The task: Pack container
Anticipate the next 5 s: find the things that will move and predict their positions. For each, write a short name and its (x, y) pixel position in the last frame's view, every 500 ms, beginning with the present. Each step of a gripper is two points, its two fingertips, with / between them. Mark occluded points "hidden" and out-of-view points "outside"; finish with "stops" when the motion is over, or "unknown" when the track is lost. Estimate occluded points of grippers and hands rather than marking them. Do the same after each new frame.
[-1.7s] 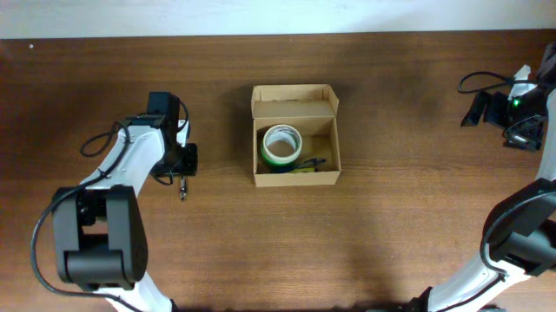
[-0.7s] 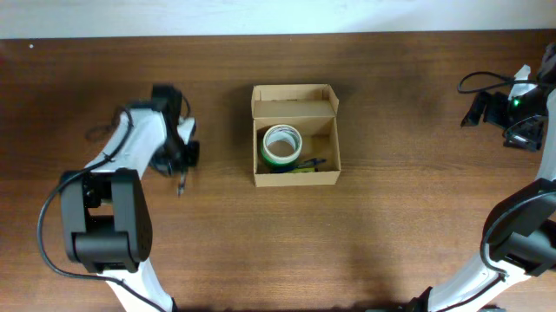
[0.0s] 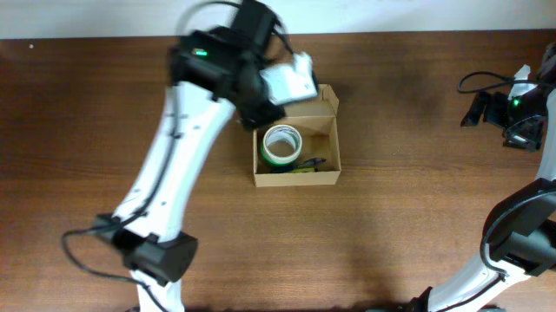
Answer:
cardboard box with hinged lid: (296, 136) (296, 136) (296, 137) (296, 137) (296, 138) (296, 138) (296, 138) (296, 138) (297, 131) (297, 125) (299, 122)
robot's left gripper: (274, 110)/(274, 110) (294, 154)/(294, 154) (300, 170)/(300, 170) (290, 166)/(293, 176) (274, 112)/(282, 130) (128, 72)/(142, 74) (189, 94)/(189, 94) (240, 116)/(240, 116) (258, 114)/(258, 114) (263, 93)/(263, 93) (266, 92)/(266, 92)
robot's right gripper: (463, 124)/(502, 142) (463, 124)/(502, 142) (463, 124)/(502, 142) (463, 124)/(502, 142) (463, 124)/(502, 142) (455, 95)/(471, 106) (395, 99)/(395, 99) (356, 116)/(356, 116) (338, 116)/(338, 116) (331, 97)/(331, 97) (332, 92)/(332, 92)

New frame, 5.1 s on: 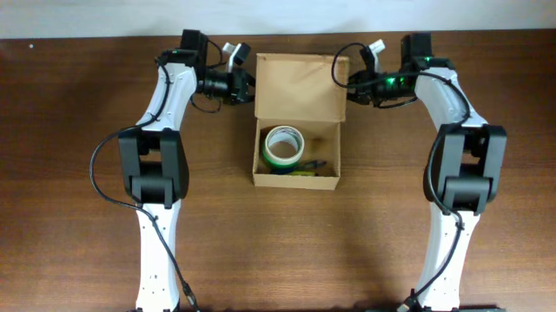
cardboard box with hinged lid: (300, 121) (301, 141) (298, 151) (297, 155) stops
robot's left gripper: (270, 93)/(270, 93) (265, 96)/(265, 96) (262, 128)/(262, 128) (260, 150)/(260, 150) (263, 163)/(263, 163) (203, 86)/(206, 86) (126, 90)/(129, 90) (94, 121)/(151, 121) stops
robot's right gripper: (333, 91)/(333, 91) (332, 87)/(332, 87) (337, 124)/(338, 124) (326, 162)/(326, 162) (326, 175)/(326, 175) (377, 77)/(378, 77) (467, 87)/(468, 87) (468, 162)/(537, 171) (466, 161)/(536, 170) (468, 172)/(535, 183) (410, 210)/(456, 219)

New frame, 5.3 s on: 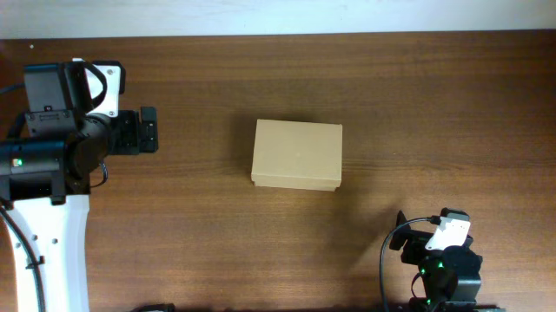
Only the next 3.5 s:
robot's left gripper: (95, 122)/(152, 122) (95, 122)/(152, 122) (93, 122)/(151, 123) (90, 115)/(160, 121) (131, 176)/(186, 180) (143, 189)/(192, 192) stops

